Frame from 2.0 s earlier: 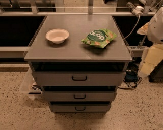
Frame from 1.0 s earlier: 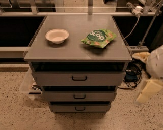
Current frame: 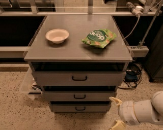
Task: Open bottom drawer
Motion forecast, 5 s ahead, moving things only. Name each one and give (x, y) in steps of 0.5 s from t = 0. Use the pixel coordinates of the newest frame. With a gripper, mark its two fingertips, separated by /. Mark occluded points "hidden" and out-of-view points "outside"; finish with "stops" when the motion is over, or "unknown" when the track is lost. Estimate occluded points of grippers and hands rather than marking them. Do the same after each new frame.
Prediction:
white gripper with yellow fingers: (110, 98)/(108, 129) (112, 100)/(109, 129) (119, 104)/(112, 129) (117, 105)/(109, 129) (115, 105)/(107, 127) (116, 105)/(107, 126) (113, 102)/(106, 122) (109, 100)/(102, 121) (106, 101)/(99, 122) (105, 102)/(99, 123) (103, 104)/(97, 124)

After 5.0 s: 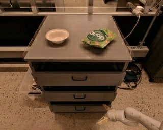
white gripper with yellow fingers: (103, 104)/(97, 124) (102, 105)/(95, 123) (102, 102)/(94, 119) (103, 99)/(95, 116) (103, 99)/(94, 116) (102, 98)/(93, 114) (101, 97)/(92, 112) (101, 97)/(92, 113) (102, 99)/(91, 114) (102, 101)/(91, 117) (101, 102)/(91, 118)

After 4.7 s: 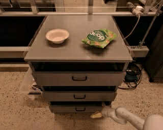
gray drawer with black handle: (80, 108) (80, 108) (80, 109) (80, 110) (80, 110) (80, 111) (80, 111) stops
white gripper with yellow fingers: (102, 101)/(91, 117) (101, 102)/(91, 119) (100, 104)/(92, 121) (100, 105)/(92, 123) (100, 106)/(92, 124) (100, 107)/(93, 125) (100, 108)/(93, 125) (101, 109)/(94, 126) (101, 109)/(94, 126) stops

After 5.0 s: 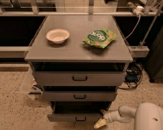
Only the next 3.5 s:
gray drawer with black handle: (80, 112) (80, 112) (80, 111) (80, 113) (80, 114) (80, 115) stops
white gripper with yellow fingers: (100, 110)/(94, 127) (100, 109)/(94, 125) (100, 108)/(94, 123) (101, 110)/(94, 125) (101, 111)/(94, 127) (101, 114)/(95, 129) (104, 116)/(97, 129) (105, 116)/(98, 129)

